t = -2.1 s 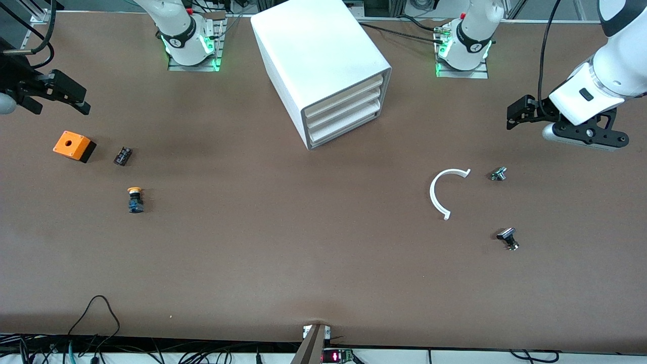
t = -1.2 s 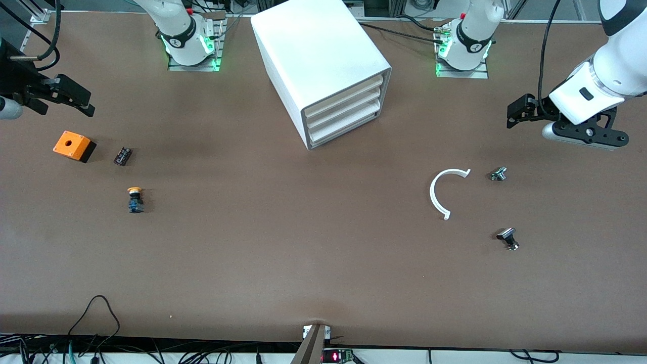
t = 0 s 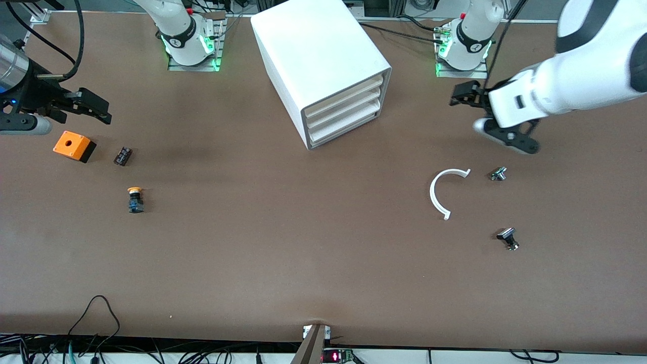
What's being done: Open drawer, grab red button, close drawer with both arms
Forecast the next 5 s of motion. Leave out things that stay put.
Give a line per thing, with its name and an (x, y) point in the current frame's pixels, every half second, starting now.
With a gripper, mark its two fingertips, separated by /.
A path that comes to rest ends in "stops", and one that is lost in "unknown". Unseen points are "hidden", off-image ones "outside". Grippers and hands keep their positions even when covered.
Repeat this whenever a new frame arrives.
white drawer: (331, 79) (331, 79) (331, 79) (331, 79) (331, 79) (331, 79) (331, 79) (331, 79) (331, 79) (334, 86) (346, 107)
robot's left gripper: (452, 103)/(483, 118) (412, 103)/(438, 121) (391, 111)/(409, 133) (379, 125)/(389, 141) (377, 129)/(381, 144) (374, 122)/(374, 135) (373, 114)/(371, 122) (367, 106)/(365, 114) (349, 96)/(349, 102) (353, 101)/(353, 102) (366, 122)/(366, 123)
robot's right gripper: (67, 120)/(108, 121) (85, 129)/(124, 129) (103, 138)/(142, 137) (127, 145)/(164, 144) (149, 144)/(186, 145) (164, 141)/(201, 143) (174, 138)/(210, 141) (189, 133)/(226, 136) (193, 131)/(230, 134) (207, 126)/(243, 130) (243, 133)/(278, 137)

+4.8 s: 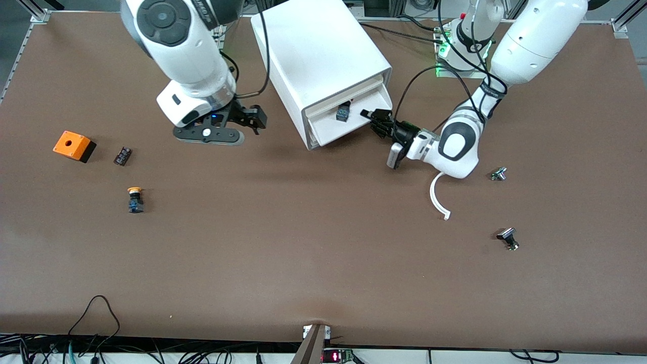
white drawer: (340, 97) (353, 118) (357, 125) stops
red push button: (344, 109) (358, 130) (362, 139) (362, 140) (362, 140) (362, 140) (362, 140) (347, 153) hidden hidden hidden
robot's left gripper: (360, 112)/(360, 113) (376, 135)/(376, 136) (385, 140)/(384, 148) (406, 132)/(411, 147) (451, 138)/(471, 155) (475, 150)/(507, 170) (477, 178)/(512, 196) (468, 176)/(503, 193) (463, 179)/(500, 190) (423, 190)/(458, 194) (393, 199)/(423, 196)
robot's right gripper: (219, 128)/(256, 132) (265, 141)/(299, 144) (310, 142)/(344, 143) (335, 143)/(367, 145) (346, 142)/(375, 144) (349, 141)/(377, 143) (356, 142)/(368, 143) (349, 151)/(362, 153) (276, 185)/(291, 185) (206, 204)/(220, 201) (171, 211)/(183, 208)

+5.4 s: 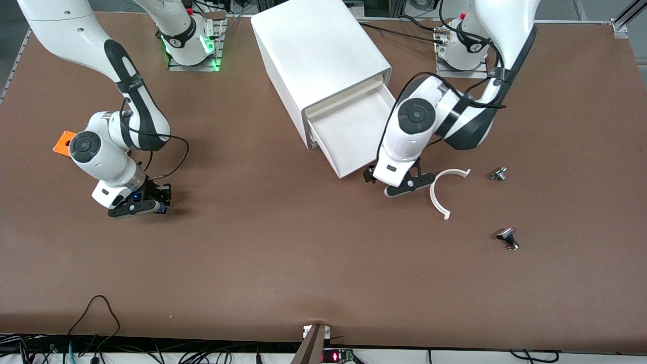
white drawer: (357, 125) (357, 125) (345, 107) (336, 89) (331, 80) stops
robot's left gripper: (373, 180)/(401, 171) (367, 171)/(394, 163) (354, 158)/(380, 150) (338, 133)/(365, 125) (334, 123)/(360, 116) (338, 131)/(365, 123) (368, 147)/(398, 140) (406, 141)/(442, 140) (464, 151)/(502, 161) (506, 143)/(544, 153) (509, 140)/(547, 146)
robot's right gripper: (155, 205)/(167, 203) (149, 207)/(169, 203) (127, 210)/(157, 204) (100, 194)/(134, 189) (78, 165)/(115, 162) (55, 139)/(96, 136) (50, 127)/(91, 126) (48, 127)/(90, 126) (49, 128)/(91, 126) (31, 127)/(76, 125) (29, 127)/(75, 125)

